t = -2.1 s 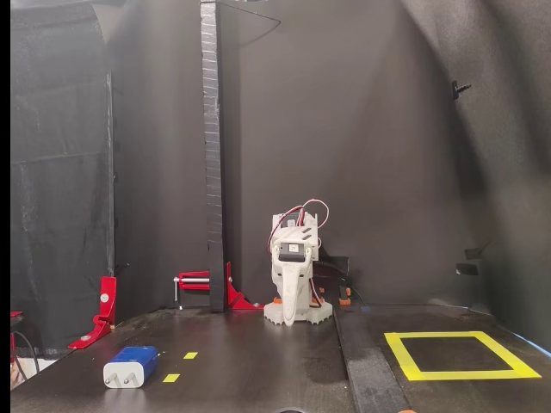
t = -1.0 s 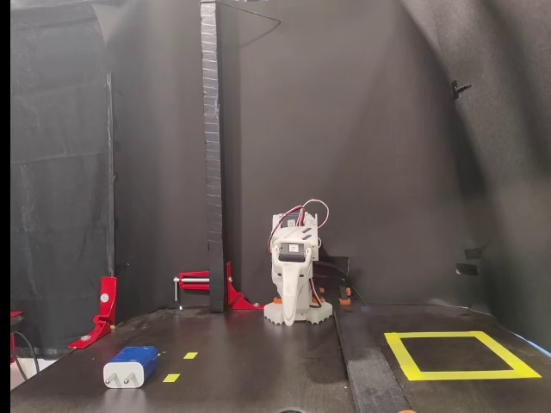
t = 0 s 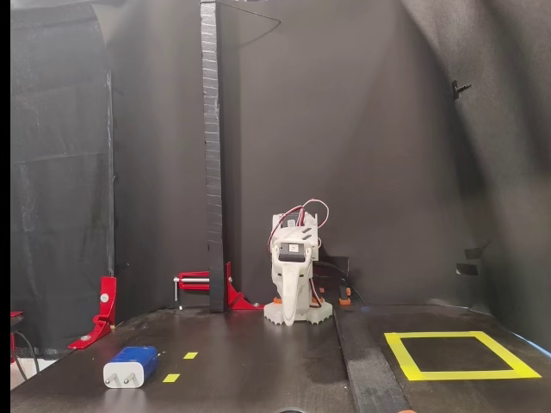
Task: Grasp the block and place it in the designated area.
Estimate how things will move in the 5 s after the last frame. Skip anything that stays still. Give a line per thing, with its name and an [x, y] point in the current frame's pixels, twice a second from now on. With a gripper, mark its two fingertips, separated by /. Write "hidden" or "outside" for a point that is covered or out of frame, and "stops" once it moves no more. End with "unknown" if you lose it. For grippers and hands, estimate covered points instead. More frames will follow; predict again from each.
gripper: [290, 325]/[290, 325] [289, 315]/[289, 315] [286, 259]/[286, 259] [283, 221]/[283, 221] [256, 222]/[256, 222] [199, 240]/[199, 240] [175, 236]/[175, 236] [172, 248]/[172, 248] [141, 241]/[141, 241] [122, 267]/[122, 267] [125, 287]/[125, 287]

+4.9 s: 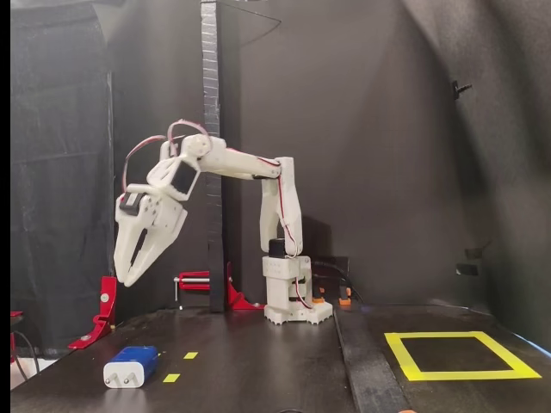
gripper: [123, 283]/[123, 283] [131, 298]/[131, 298] [130, 301]/[130, 301] [122, 301]/[122, 301] [119, 301]/[120, 301] [120, 302]/[120, 302] [123, 304]/[136, 306] [112, 298]/[174, 312] [120, 313]/[182, 322] [112, 346]/[174, 354] [106, 372]/[170, 380]

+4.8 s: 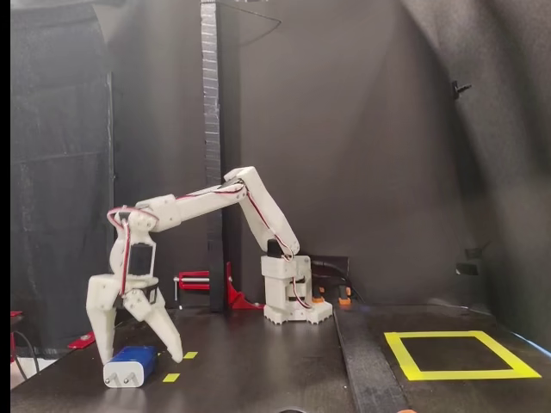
blue and white charger: [131, 367] [131, 367] [124, 367] [124, 367] [130, 361] [134, 339] [143, 311] [157, 301] [171, 301] [221, 308] [289, 310]
gripper: [108, 364]/[171, 371] [105, 376]/[168, 384] [101, 382]/[141, 386] [104, 382]/[143, 385] [109, 373]/[148, 375] [116, 350]/[154, 353] [127, 315]/[163, 319] [140, 300]/[176, 303] [152, 308]/[189, 311] [200, 322]/[240, 325] [270, 324]/[312, 325]

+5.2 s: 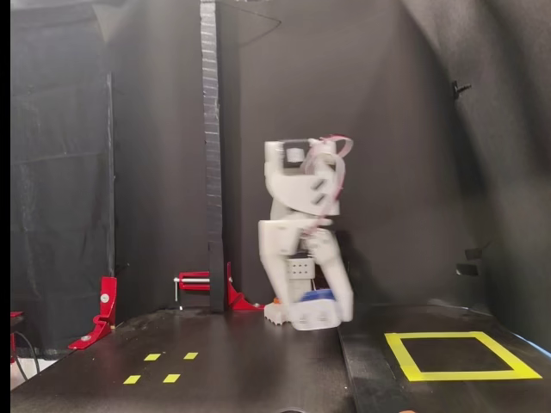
blue and white charger: [315, 309] [377, 292] [409, 286] [423, 287] [435, 305] [437, 339] stops
gripper: [299, 323]/[341, 323] [364, 303]/[405, 302] [399, 295]/[436, 295] [406, 298]/[442, 298] [418, 322]/[454, 323] [419, 348]/[454, 351] [419, 354]/[454, 357] [417, 349]/[478, 356] [415, 347]/[480, 355] [411, 314]/[477, 319] [401, 283]/[465, 284]

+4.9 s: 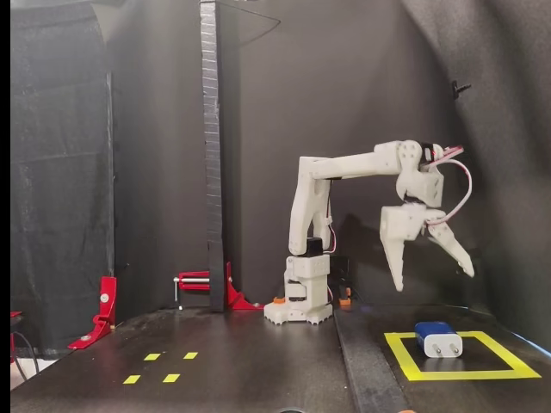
gripper: [402, 285]/[466, 286] [400, 282]/[465, 284] [400, 290]/[426, 290] [403, 288]/[403, 288] [409, 288]/[409, 288] [402, 287]/[402, 287] [395, 292]/[395, 292] [325, 304]/[325, 304] [293, 299]/[293, 299] [272, 278]/[272, 278] [270, 257]/[270, 257]

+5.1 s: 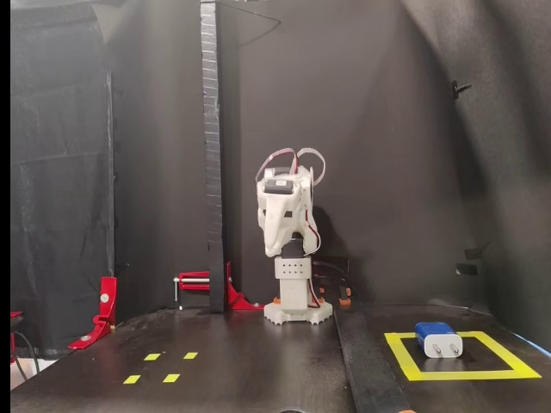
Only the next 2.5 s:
gripper: [271, 253]/[271, 253] [274, 259]/[274, 259] [283, 297]/[283, 297] [290, 323]/[290, 323] stops

